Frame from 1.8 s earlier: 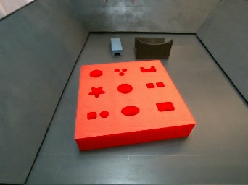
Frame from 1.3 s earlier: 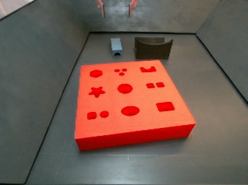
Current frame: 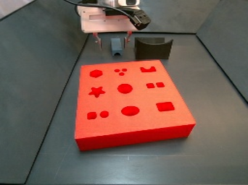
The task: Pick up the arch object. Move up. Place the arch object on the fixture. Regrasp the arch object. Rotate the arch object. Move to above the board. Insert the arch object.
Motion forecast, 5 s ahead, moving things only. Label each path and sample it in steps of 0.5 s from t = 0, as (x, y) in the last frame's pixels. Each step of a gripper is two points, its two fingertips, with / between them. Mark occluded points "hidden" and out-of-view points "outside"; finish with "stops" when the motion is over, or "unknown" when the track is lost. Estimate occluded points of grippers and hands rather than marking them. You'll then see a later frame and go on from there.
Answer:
blue arch block: (116, 46) (116, 46) (116, 46) (115, 47) (113, 47) (113, 46) (114, 44) (114, 36) (114, 26) (113, 12) (113, 3)
gripper: (125, 49)/(103, 50) (126, 51)/(104, 52) (126, 52)/(105, 53) (121, 53)/(109, 54) (120, 54)/(110, 55) (119, 52)/(110, 53) (119, 51)/(110, 52) (120, 42)/(110, 42) (121, 33)/(110, 34) (121, 19)/(110, 20) (121, 3)/(109, 4)

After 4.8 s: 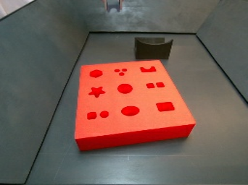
blue arch block: (113, 3) hidden hidden hidden hidden (153, 3) (156, 10) (153, 29) (153, 40) (153, 42) (153, 42)
gripper: (120, 8)/(109, 9) outside outside outside (150, 3)/(138, 3) (162, 5)/(150, 6) (164, 9)/(152, 9) (161, 30)/(150, 30) (161, 39)/(150, 39) (167, 40)/(144, 39) (171, 23)/(146, 22)

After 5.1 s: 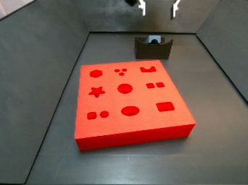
gripper: (172, 20)/(147, 19) (177, 4)/(149, 2) (178, 2)/outside (177, 2)/outside (175, 0)/outside outside outside outside (169, 6)/(143, 5) (165, 22)/(141, 22) (163, 37)/(140, 37)

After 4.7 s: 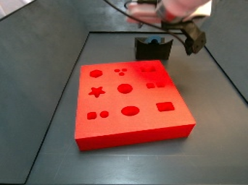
blue arch block: (153, 42) (153, 42) (153, 42) (145, 30) (136, 15) (128, 0) hidden hidden (115, 0) (114, 0) (111, 1)
gripper: (164, 28)/(141, 28) (163, 41)/(141, 41) (159, 42)/(146, 42) (151, 30)/(140, 30) (143, 14)/(132, 14) outside outside outside outside outside outside

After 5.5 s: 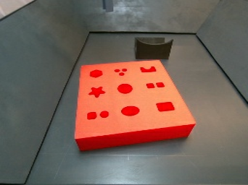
blue arch block: (108, 1) (108, 1) (107, 1) (108, 1) (108, 1) (109, 1) (108, 1) (108, 9) (109, 22) (109, 33) (110, 41)
gripper: outside outside outside outside outside outside outside (103, 4)/(116, 4) (104, 20)/(116, 21) (105, 32)/(116, 32) (106, 40)/(116, 40)

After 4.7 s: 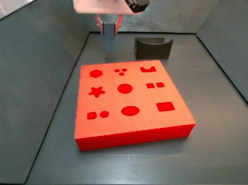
gripper: (105, 35)/(116, 36) (100, 39)/(123, 39) (98, 25)/(123, 25) (97, 21)/(122, 19) (98, 23)/(121, 18) (101, 24)/(118, 17) (105, 25)/(114, 16) (109, 25)/(110, 16) (114, 25)/(106, 17) (118, 24)/(102, 17) (121, 23)/(99, 18)

